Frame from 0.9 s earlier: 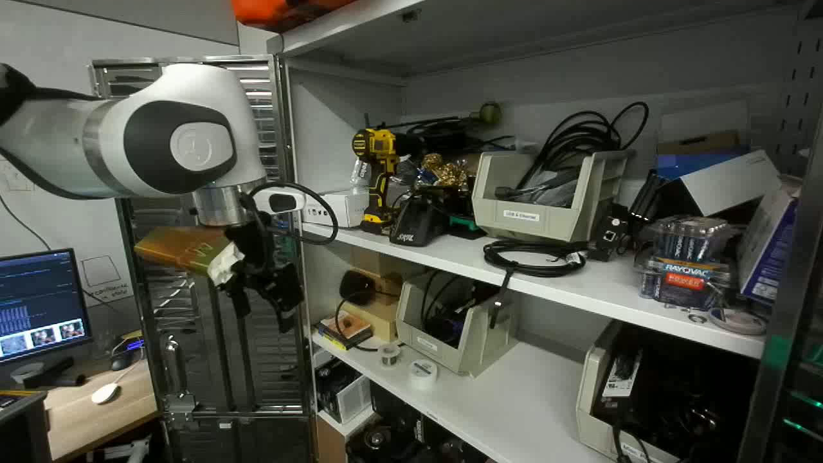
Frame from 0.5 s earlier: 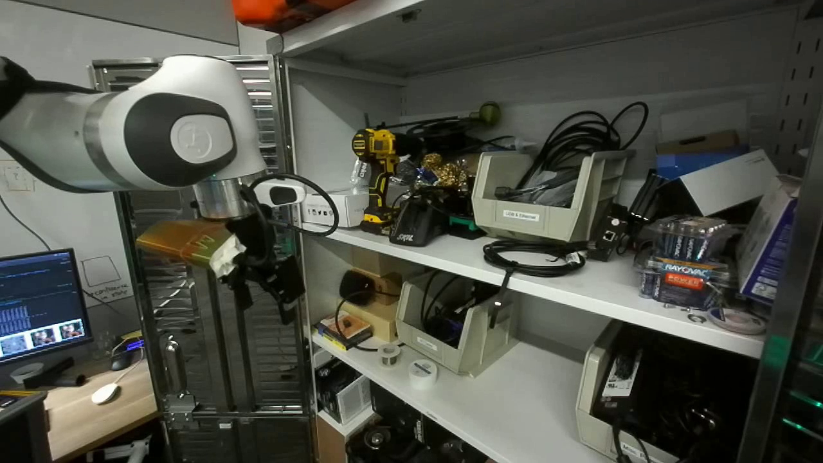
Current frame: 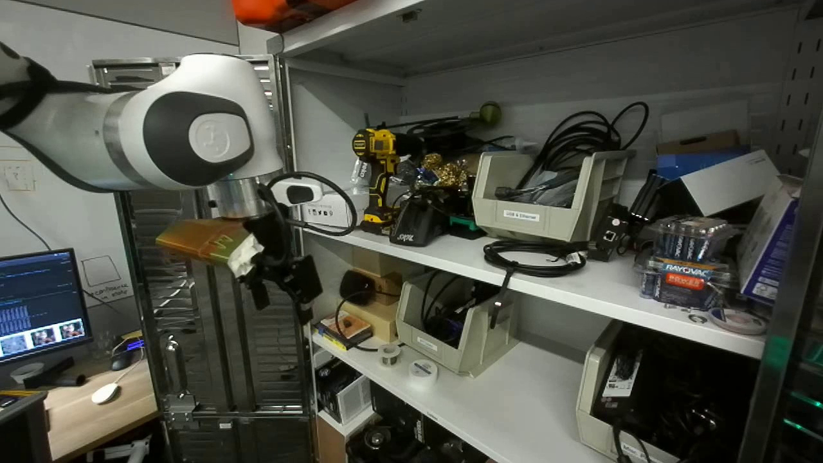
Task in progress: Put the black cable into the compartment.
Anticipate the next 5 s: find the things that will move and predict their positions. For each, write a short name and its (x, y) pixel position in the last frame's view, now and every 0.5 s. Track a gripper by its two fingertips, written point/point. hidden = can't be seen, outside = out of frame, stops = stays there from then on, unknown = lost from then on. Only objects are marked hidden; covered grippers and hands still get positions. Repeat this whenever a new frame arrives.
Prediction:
coiled black cable: (532, 260) (532, 260) (532, 260) (532, 260) (532, 260) (529, 260) (494, 256) (455, 235) (480, 213) (509, 191) (537, 162)
gripper: (306, 319)/(265, 307) (410, 280)/(368, 268) (500, 259)/(461, 247) (524, 252)/(494, 234) (542, 285)/(517, 260) (529, 288)/(514, 269) (509, 283)/(503, 277) (474, 258)/(469, 256) (486, 202)/(480, 202) (524, 188)/(519, 188) (559, 170)/(555, 169)

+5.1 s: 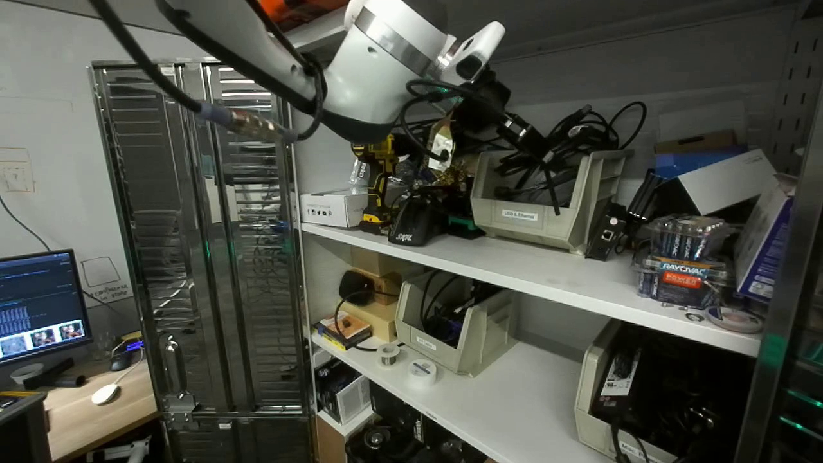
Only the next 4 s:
coiled black cable: (544, 153) (554, 148) (554, 156) (554, 164) stops
gripper: (562, 166)/(558, 164) (569, 163)/(566, 160) (572, 159)/(569, 156) (556, 173)/(546, 167) (539, 158)/(517, 149) (511, 156)/(489, 150) (451, 191)/(428, 186) (372, 222)/(348, 208) (306, 211)/(276, 188)

